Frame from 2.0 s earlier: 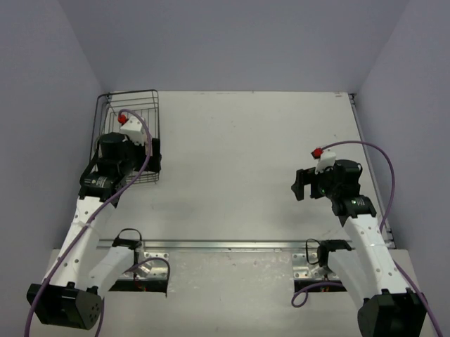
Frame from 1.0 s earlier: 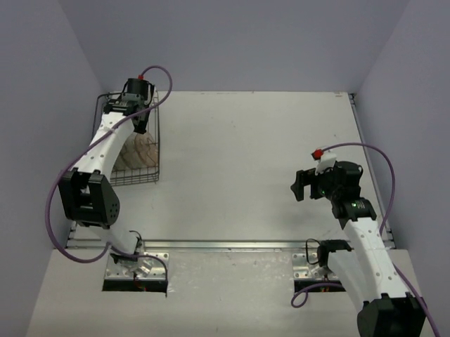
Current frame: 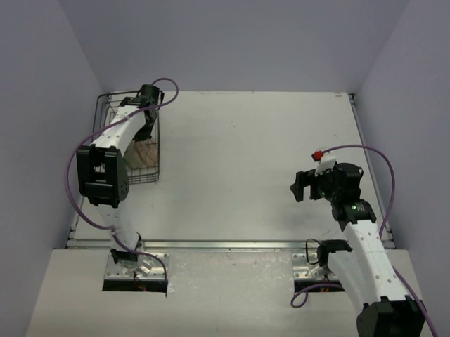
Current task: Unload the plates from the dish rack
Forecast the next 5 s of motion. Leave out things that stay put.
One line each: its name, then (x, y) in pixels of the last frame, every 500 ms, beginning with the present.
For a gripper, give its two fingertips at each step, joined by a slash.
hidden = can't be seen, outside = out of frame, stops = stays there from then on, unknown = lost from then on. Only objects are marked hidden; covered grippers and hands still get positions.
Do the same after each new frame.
pink translucent plate: (146, 151) (142, 144) (144, 134) hidden (205, 138) (215, 146) (228, 148) (273, 144) (303, 141) stops
robot's left gripper: (135, 139)/(136, 139) (130, 130)/(130, 130) (132, 114)/(132, 114) (148, 104)/(148, 104) (193, 125)/(193, 125) (202, 134)/(202, 134) (205, 134)/(208, 136) (161, 121)/(182, 128) (141, 120)/(166, 124) (135, 127)/(161, 130) (128, 127)/(147, 128)
robot's right gripper: (291, 186)/(312, 179) (290, 186)/(312, 179) (290, 186)/(312, 179) (290, 187)/(311, 180) (279, 157)/(297, 153) (240, 138)/(253, 134) (234, 146)/(234, 146) (282, 135)/(282, 135) (317, 141)/(317, 142) (318, 142)/(322, 142) (320, 128)/(330, 129)

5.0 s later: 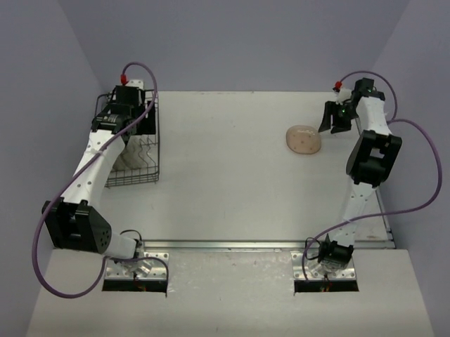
clear plate: (138, 152) (138, 152) (138, 152) (138, 151) (138, 139) (139, 104) (192, 133) (216, 154) (215, 156) (211, 161) (212, 160)
robot's left gripper: (128, 127)/(148, 128) (134, 134)/(143, 135) (126, 134)/(135, 135) (124, 137)/(130, 138) (125, 136)/(125, 136) (103, 92)/(103, 92) (175, 120)/(175, 120) (202, 138)/(202, 138) (200, 141)/(200, 141) (198, 146)/(198, 146) (199, 145)/(199, 145)
robot's right gripper: (319, 131)/(329, 132) (297, 148)/(307, 149) (292, 158)/(303, 157) (292, 160)/(303, 160) (292, 159)/(303, 158) (288, 154)/(299, 154) (255, 135)/(264, 132) (229, 142)/(237, 139) (237, 142)/(243, 140) (239, 141)/(244, 138) (229, 154)/(235, 151)

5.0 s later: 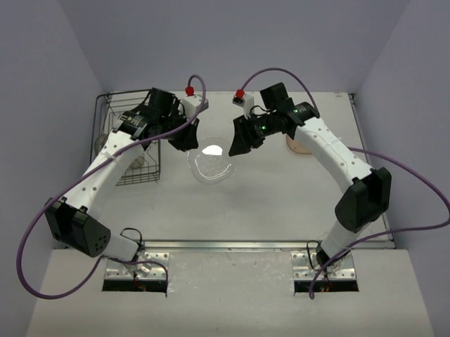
clear plate: (212, 160) (216, 158) (277, 132) (314, 130) (313, 132) (303, 138) stops
robot's left gripper: (198, 145)/(198, 145) (199, 143)/(201, 145) (172, 127)/(193, 137) (167, 127)/(189, 136) (167, 131)/(189, 139) (167, 133)/(189, 141) (142, 126)/(164, 129) (118, 133)/(125, 133) (110, 141)/(118, 140) (118, 146)/(121, 145) (117, 145)/(117, 145)
robot's right gripper: (230, 153)/(235, 150) (230, 155)/(231, 155) (277, 133)/(277, 133) (337, 133)/(337, 133) (326, 136)/(326, 136) (316, 138)/(320, 139) (316, 126)/(327, 128) (278, 148)/(289, 144) (275, 158)/(292, 154) (275, 162)/(291, 158) (275, 162)/(291, 158)

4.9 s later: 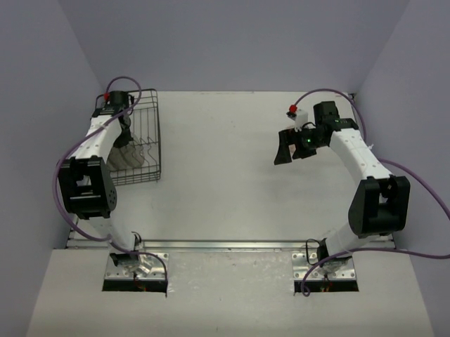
smoky grey plate: (131, 150) (145, 132) (173, 125) (211, 147) (220, 148) (275, 134) (304, 128) (306, 132) (301, 138) stops
robot's left gripper: (119, 146)/(119, 146) (104, 132)/(104, 132) (147, 114)/(147, 114) (192, 137)/(192, 137) (197, 140)/(198, 140) (175, 128)/(197, 139) (173, 131)/(195, 140) (172, 134)/(194, 143) (140, 126)/(166, 129) (104, 131)/(119, 128) (111, 143)/(120, 142)
robot's right gripper: (275, 162)/(291, 158) (274, 159)/(290, 156) (271, 138)/(281, 134) (233, 139)/(240, 134) (232, 146)/(233, 145) (285, 130)/(285, 130) (329, 122)/(329, 122) (320, 128)/(323, 128) (313, 119)/(328, 117) (289, 127)/(304, 121) (277, 156)/(292, 152)

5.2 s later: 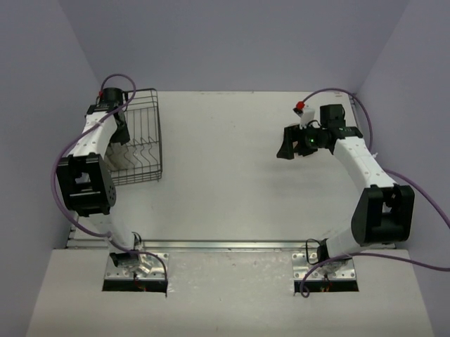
clear plate: (124, 152) (125, 149) (139, 112) (182, 121) (207, 138) (209, 141) (208, 140) (221, 135) (241, 128) (285, 130) (303, 133)
robot's left gripper: (112, 145)/(119, 144) (109, 141)/(109, 141) (108, 102)/(108, 102) (161, 107)/(161, 107) (194, 128)/(194, 128) (192, 130)/(192, 130) (190, 130)/(190, 130) (191, 130)/(191, 130) (175, 123)/(196, 131) (153, 115)/(177, 120) (150, 118)/(175, 122)
robot's right gripper: (278, 155)/(292, 151) (277, 154)/(292, 150) (276, 152)/(290, 148) (262, 134)/(274, 129) (236, 141)/(245, 136) (235, 141)/(243, 137) (235, 144)/(241, 142) (227, 143)/(231, 143) (242, 138)/(242, 138) (321, 127)/(321, 127) (320, 136)/(320, 136)

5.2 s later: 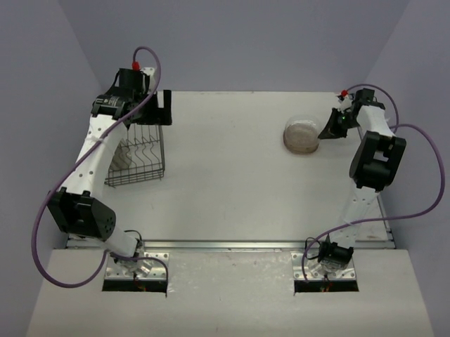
smoky grey plate: (118, 151) (118, 151) (118, 151) (118, 151) (118, 151) (117, 150) (121, 138) (137, 111) (178, 120) (198, 130) (201, 132)
robot's left gripper: (144, 118)/(170, 121) (127, 118)/(154, 118) (107, 143)/(128, 140) (107, 147)/(121, 146) (103, 142)/(112, 141) (105, 142)/(105, 142) (96, 130)/(96, 130) (117, 99)/(117, 99) (159, 110)/(159, 110) (180, 120)/(180, 120) (176, 118)/(186, 122)
robot's right gripper: (319, 137)/(319, 137) (307, 132)/(323, 142) (286, 132)/(306, 129) (282, 154)/(302, 151) (281, 156)/(301, 154) (281, 157)/(301, 155) (282, 157)/(301, 154) (280, 155)/(299, 152) (247, 143)/(261, 140) (219, 134)/(232, 133) (220, 137)/(220, 137)

